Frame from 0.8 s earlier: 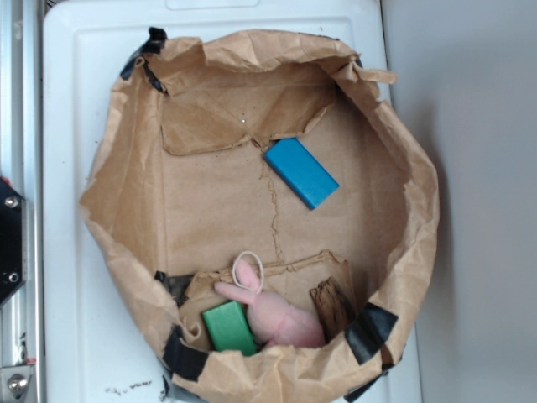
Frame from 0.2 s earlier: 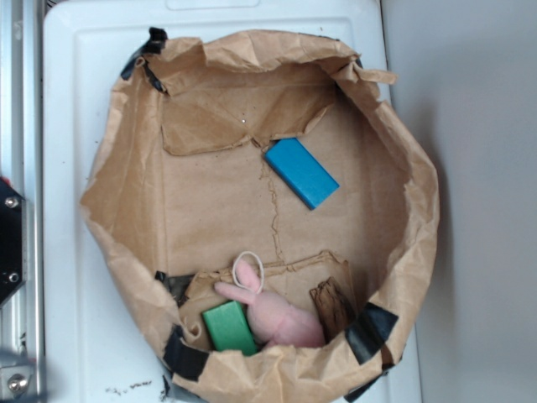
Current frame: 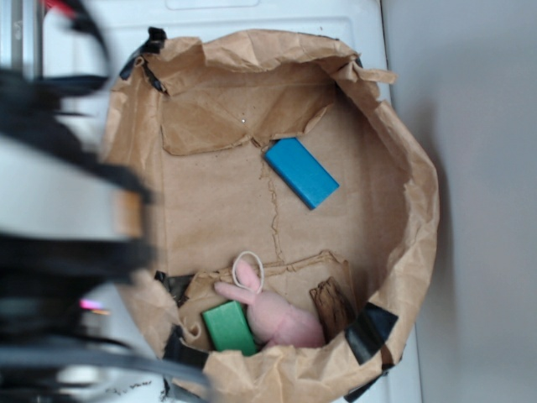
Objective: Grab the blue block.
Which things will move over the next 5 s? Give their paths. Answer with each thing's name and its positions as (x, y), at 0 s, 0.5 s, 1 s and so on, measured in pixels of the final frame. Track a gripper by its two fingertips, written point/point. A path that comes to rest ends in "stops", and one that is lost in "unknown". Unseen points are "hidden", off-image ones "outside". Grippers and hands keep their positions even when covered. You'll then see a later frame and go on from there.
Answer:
black robot gripper: outside outside (222, 306)/(273, 196) (258, 269)/(308, 173) (281, 246)/(332, 162) (288, 226)/(341, 158) (285, 209)/(338, 157) (289, 198)/(330, 163) (291, 191)/(321, 167) (275, 188)/(305, 163) (248, 187)/(279, 163)

